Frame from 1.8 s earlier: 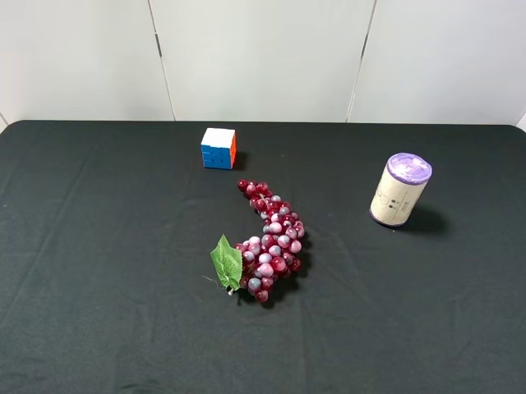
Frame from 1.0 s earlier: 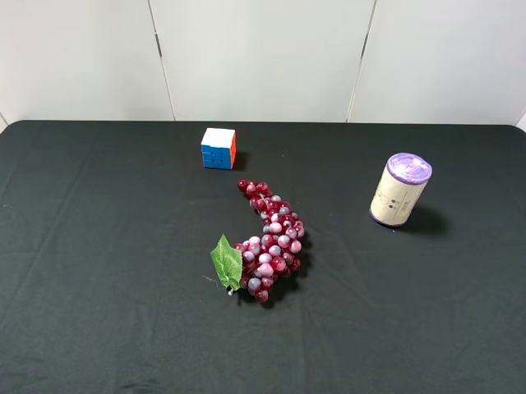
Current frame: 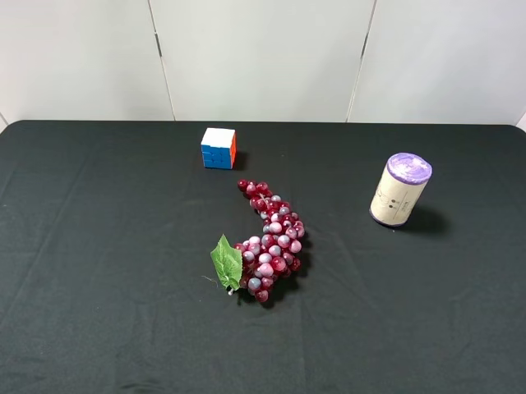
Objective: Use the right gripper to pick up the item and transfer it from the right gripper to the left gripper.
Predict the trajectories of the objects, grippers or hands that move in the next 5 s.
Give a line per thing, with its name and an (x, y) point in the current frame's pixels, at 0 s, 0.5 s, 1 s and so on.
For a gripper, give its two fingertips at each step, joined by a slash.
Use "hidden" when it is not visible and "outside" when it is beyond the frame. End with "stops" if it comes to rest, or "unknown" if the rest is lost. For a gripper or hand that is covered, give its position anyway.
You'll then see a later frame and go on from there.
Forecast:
cream cylindrical roll with purple ends: (400, 190) (400, 190) (400, 190) (400, 190) (400, 190) (400, 190) (400, 190) (398, 190) (397, 190) (388, 159) (373, 131)
right gripper: outside outside (401, 125)/(468, 113) (394, 143)/(458, 131) (384, 168)/(443, 155) (377, 187)/(433, 174) (373, 198)/(426, 185) (381, 198)/(420, 185) (383, 198)/(418, 185) (372, 167)/(409, 156) (359, 137)/(395, 128)

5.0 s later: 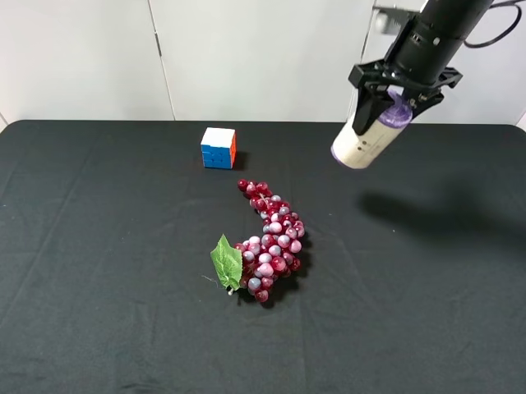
cream cylindrical roll with purple ends: (372, 129) (339, 130) (306, 130) (281, 129) (266, 124) (258, 122) (252, 120) (246, 118) (239, 115) (231, 113) (226, 110)
left gripper: outside outside outside outside outside outside outside (141, 203)/(99, 103) (166, 195)/(125, 96) (195, 186)/(154, 89) (219, 177)/(179, 81)
right gripper: (358, 135)/(394, 126) (328, 137)/(360, 125) (299, 139)/(326, 123) (277, 139)/(302, 121) (265, 137)/(291, 117) (257, 134)/(283, 114) (251, 130)/(277, 111) (244, 127)/(271, 108) (237, 122)/(265, 105) (231, 118)/(258, 102) (226, 115)/(254, 99)

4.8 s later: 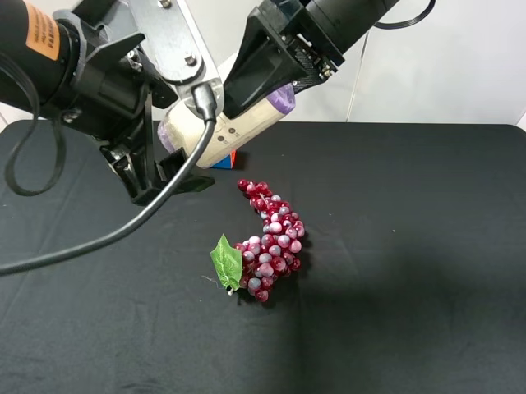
left gripper: (215, 181)/(174, 84) (230, 171)/(190, 76) (242, 159)/(203, 71) (238, 152)/(204, 75) (233, 149)/(205, 78) stops
right gripper: (226, 115)/(254, 99) (225, 114)/(253, 98) (224, 113)/(252, 97) (222, 109)/(257, 100) (219, 103)/(264, 104) (230, 92)/(279, 90) (246, 77)/(298, 68) (325, 114)/(380, 103) (411, 164)/(469, 152) (484, 252)/(508, 242) (521, 299)/(524, 291)

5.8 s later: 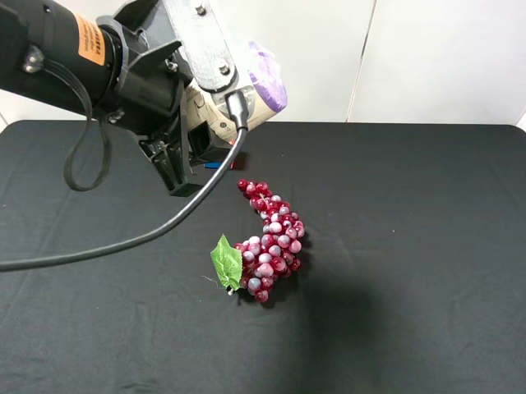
cream cylindrical roll with purple ends: (220, 103) (220, 103) (196, 101) (104, 82) (55, 86) (52, 114) (90, 152) (106, 166) (111, 180) (114, 189) (114, 189)
left gripper: (232, 148)/(205, 80) (232, 148)/(205, 80) (205, 154)/(171, 80) (123, 135)/(77, 84) (81, 134)/(29, 97) (81, 152)/(30, 121) (111, 182)/(71, 164) (124, 195)/(88, 180) (132, 198)/(91, 189) (133, 190)/(85, 183) (125, 168)/(68, 160)

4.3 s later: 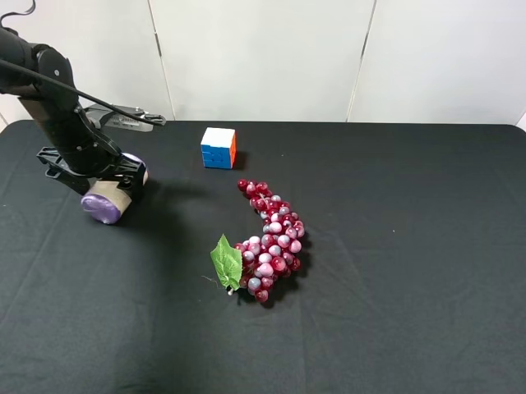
left gripper: (136, 200)/(92, 194) (129, 178)/(75, 170) (121, 155)/(59, 147) (88, 101)/(34, 93) (22, 6)/(0, 0) outside outside outside outside outside outside

